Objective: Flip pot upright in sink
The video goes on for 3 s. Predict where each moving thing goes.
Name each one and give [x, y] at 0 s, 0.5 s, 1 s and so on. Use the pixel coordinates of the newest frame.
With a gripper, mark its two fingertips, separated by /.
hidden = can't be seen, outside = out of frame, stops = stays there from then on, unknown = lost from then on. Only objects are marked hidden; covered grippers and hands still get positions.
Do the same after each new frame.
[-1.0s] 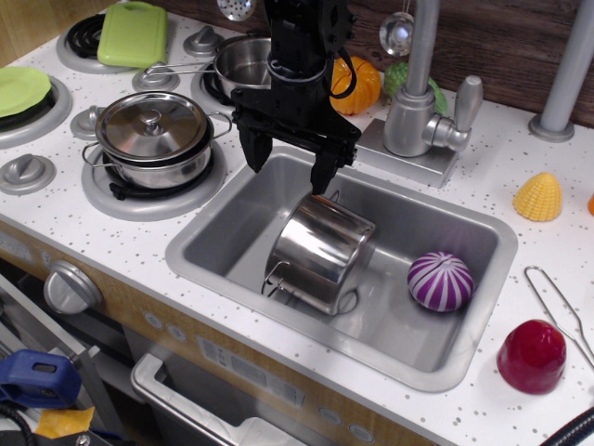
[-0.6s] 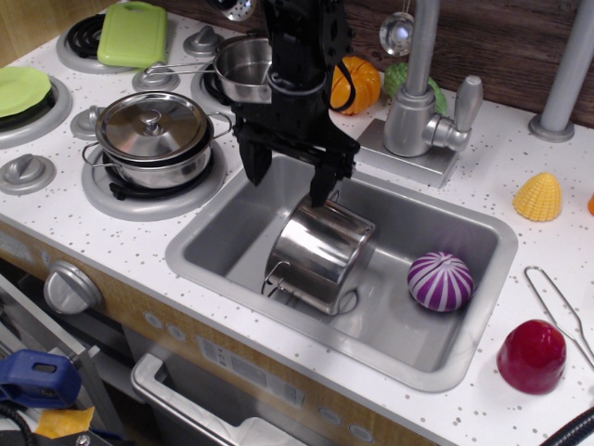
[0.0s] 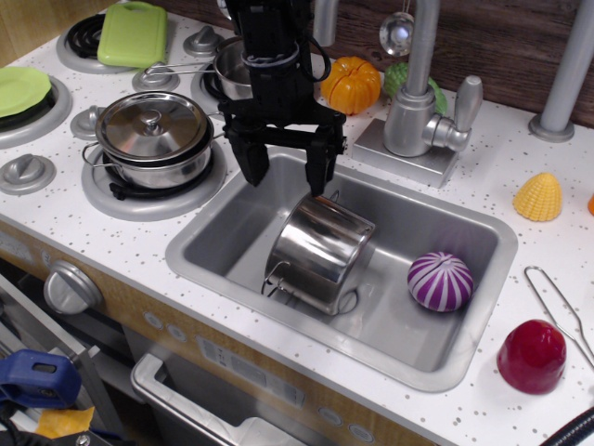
tall steel pot: [320, 253] [320, 253] [320, 253] [320, 253] [326, 258] [338, 261] [337, 264]
black gripper: [255, 185]/[316, 196] [250, 198]/[307, 193] [262, 209]/[316, 195] [284, 221]/[336, 204] [309, 224]/[362, 204] [331, 225]/[357, 224] [349, 226]/[363, 229]

